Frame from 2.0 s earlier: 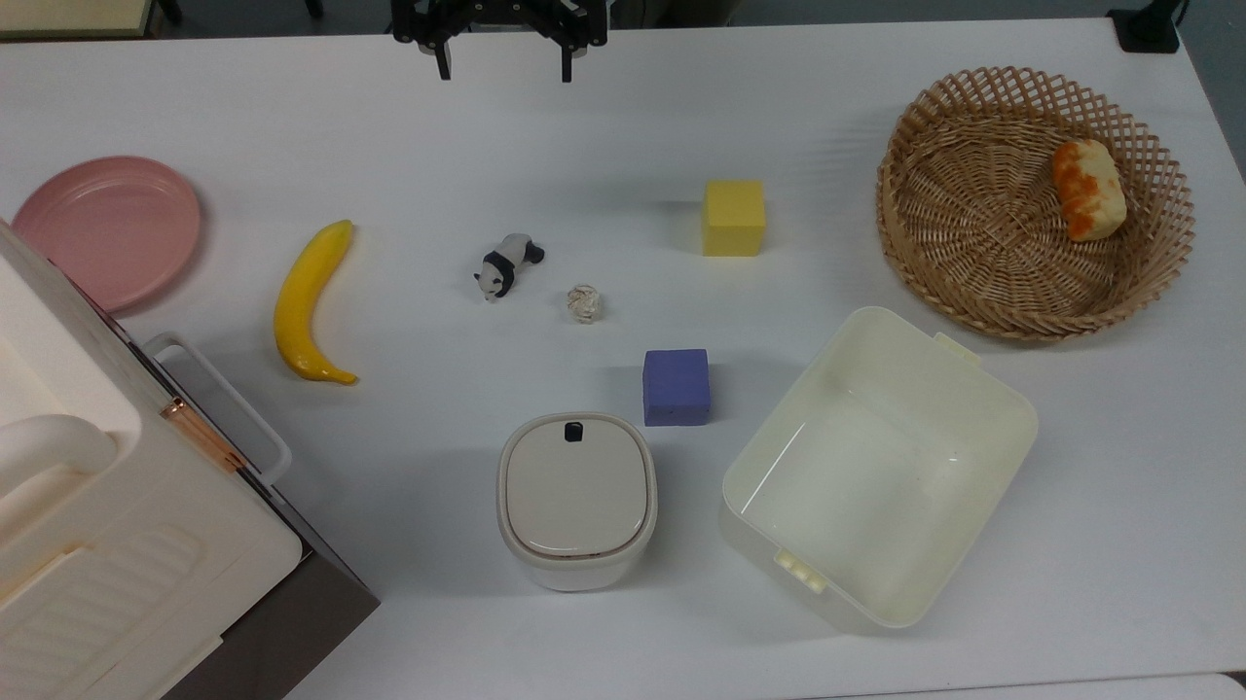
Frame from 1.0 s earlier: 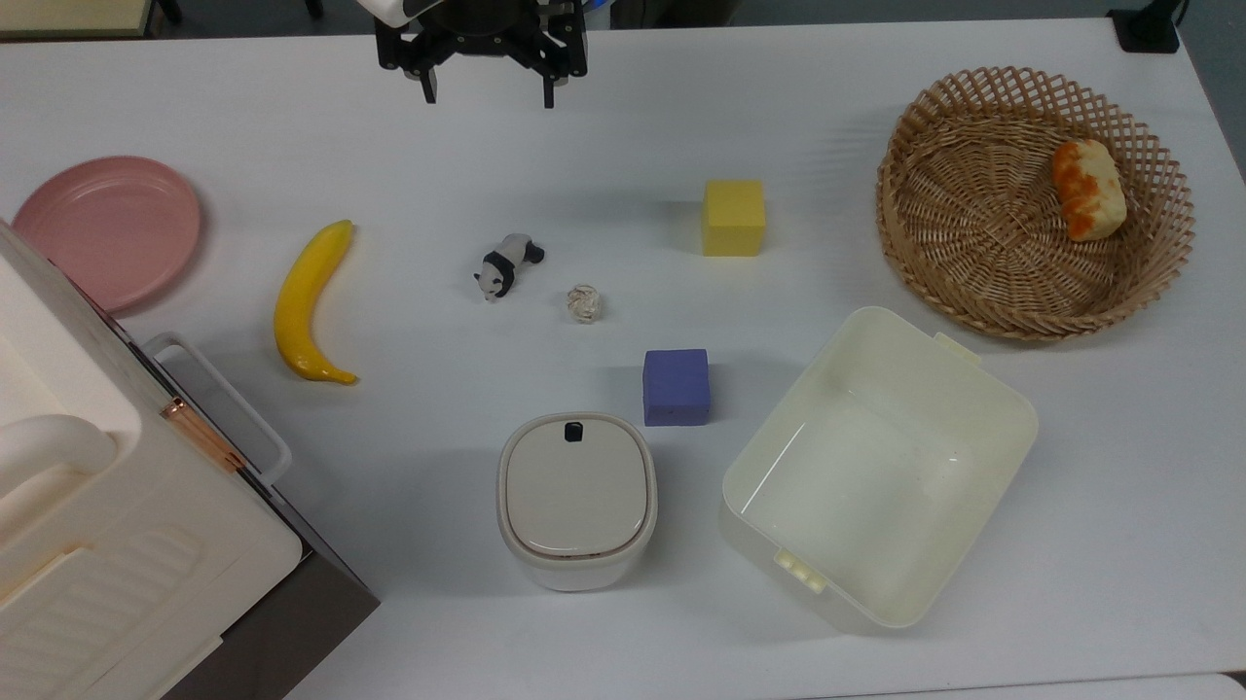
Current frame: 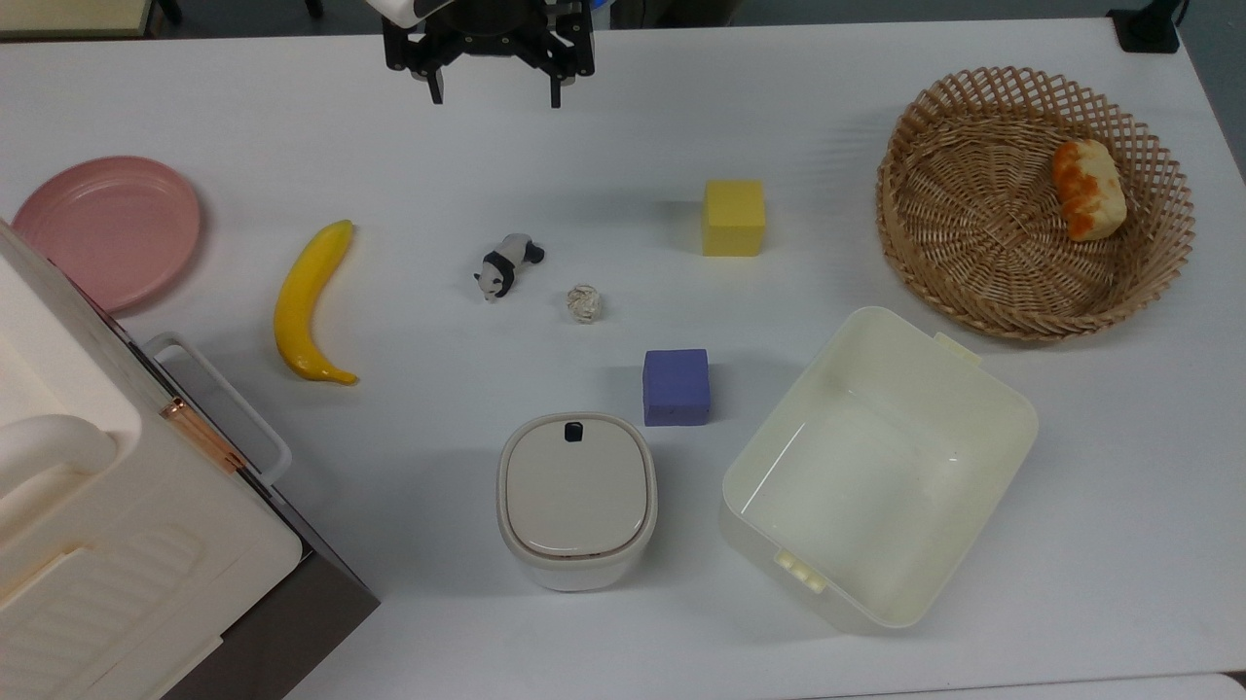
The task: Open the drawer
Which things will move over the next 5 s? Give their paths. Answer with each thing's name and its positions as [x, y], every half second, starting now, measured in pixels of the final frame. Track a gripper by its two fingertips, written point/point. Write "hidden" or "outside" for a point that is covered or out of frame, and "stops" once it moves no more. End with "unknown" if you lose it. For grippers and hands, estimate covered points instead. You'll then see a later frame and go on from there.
gripper: [444, 97]/[550, 100] [444, 97]/[551, 100] [443, 100]/[550, 103] [431, 106]/[538, 111] [349, 109]/[458, 109] [236, 113]/[343, 103] [205, 178]/[310, 140] [228, 200]/[325, 153] [227, 292]/[322, 248] [237, 354]/[337, 326] [218, 396]/[313, 375]

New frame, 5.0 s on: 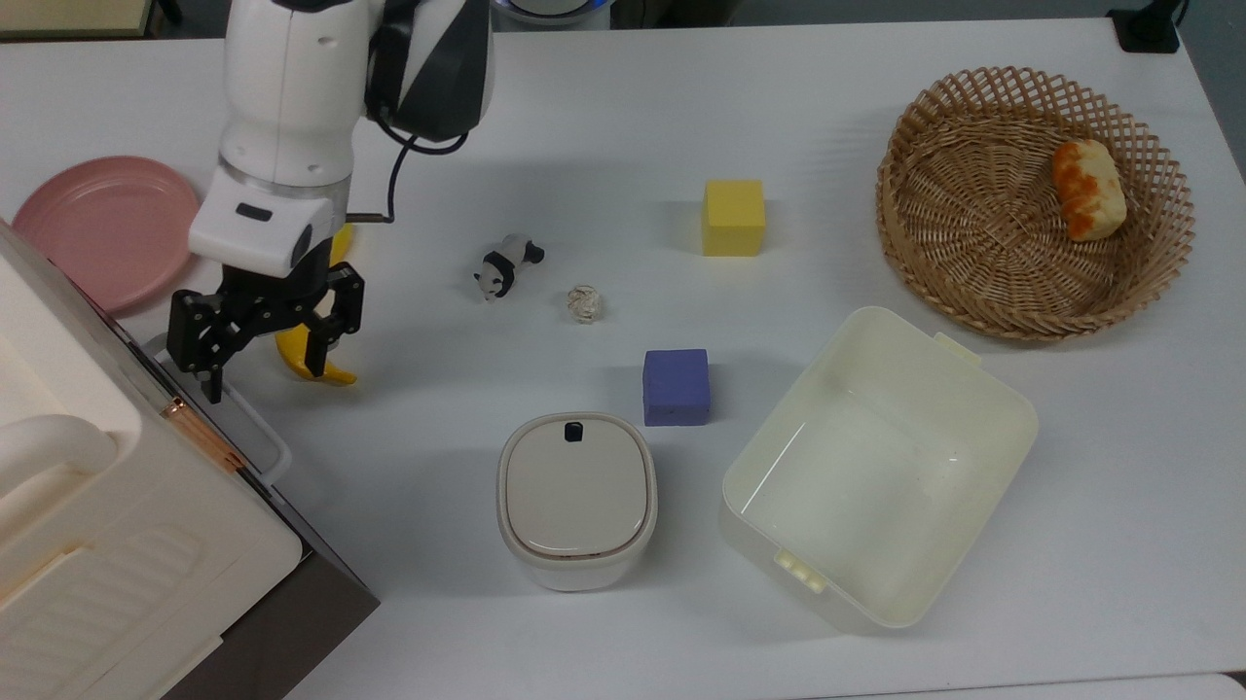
wooden drawer with white handle: [111, 494] [111, 494] [111, 494] [117, 490] [164, 451] [208, 415] [239, 392] stops
gripper: [214, 397]/[310, 376] [199, 403]/[270, 389] [211, 402]/[233, 397] [214, 399]/[236, 395] [269, 367]/[289, 362] [323, 332]/[342, 326] [362, 296]/[379, 290] [390, 276]/[409, 269] [506, 218]/[539, 208] [562, 156]/[605, 156] [450, 128]/[552, 132]

